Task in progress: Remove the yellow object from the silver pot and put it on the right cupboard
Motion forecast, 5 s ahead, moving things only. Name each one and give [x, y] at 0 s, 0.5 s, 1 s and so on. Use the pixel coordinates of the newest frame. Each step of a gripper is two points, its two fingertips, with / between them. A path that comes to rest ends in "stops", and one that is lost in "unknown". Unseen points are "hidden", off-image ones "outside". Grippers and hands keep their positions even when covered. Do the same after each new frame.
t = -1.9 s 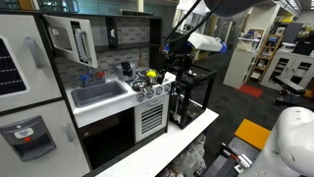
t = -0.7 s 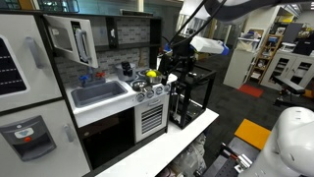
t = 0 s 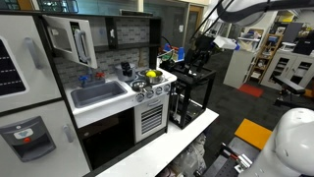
gripper: [197, 71]/[186, 72] [192, 71]/[182, 72] [181, 66]/[172, 67] [181, 66]/[171, 67] [182, 63]/[172, 64] [176, 63]/[166, 63] [163, 58]/[157, 59] [154, 57]/[151, 58] [152, 62]/[156, 61] [168, 66]/[177, 65] [169, 65]/[179, 65]

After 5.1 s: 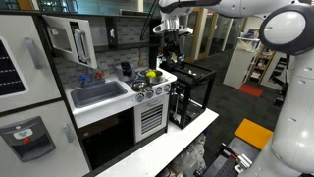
gripper: [169, 64]/[179, 64] [167, 58]/[179, 59] [160, 57]/[171, 60] [157, 60]/[167, 65] [154, 62]/[164, 67] [152, 65]/[161, 70] [152, 68]/[160, 72] [151, 71]/[159, 75] [150, 71]/[159, 75] [149, 71]/[157, 76] [148, 72]/[156, 77]

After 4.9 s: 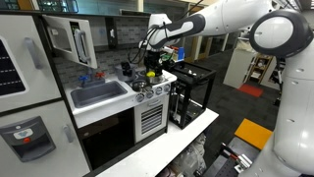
yellow toy fruit: [152, 75] [152, 76] [152, 75] [153, 71] [154, 64] [153, 57] [153, 51] [153, 47] [158, 47] [161, 45] [158, 44]
gripper: [148, 72]/[156, 77] [149, 74]/[156, 79] [149, 75]/[156, 79] [150, 71]/[157, 75] [152, 61]/[160, 65] [152, 54]/[160, 57] [149, 49]/[157, 53] [148, 44]/[157, 48] [154, 44]/[164, 47] [157, 43]/[167, 45] [153, 44]/[164, 43]

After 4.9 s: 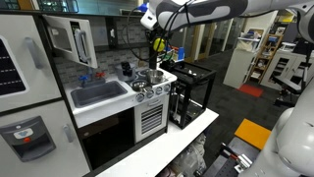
yellow toy fruit: [159, 44] [154, 39] [152, 37] [151, 38] [151, 39] [151, 39] [152, 39] [151, 39] [150, 39] [148, 38] [147, 39]
gripper: [153, 45]/[164, 44] [148, 39]/[158, 37] [146, 36]/[156, 34] [145, 37]/[156, 36] [145, 38]/[154, 37] [145, 39]/[155, 37] [146, 39]/[155, 37] [145, 40]/[154, 38] [143, 39]/[153, 38] [142, 39]/[151, 38] [140, 41]/[153, 40]

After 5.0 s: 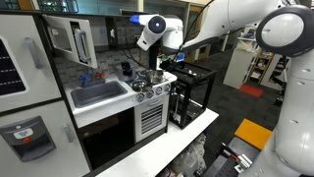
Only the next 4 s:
gripper: [140, 41]/[153, 40] [140, 40]/[153, 39] [141, 35]/[155, 36] [138, 33]/[152, 35] [145, 39]/[159, 39] [150, 43]/[166, 42] [167, 41]/[184, 38] [179, 31]/[195, 30] [181, 27]/[190, 31]

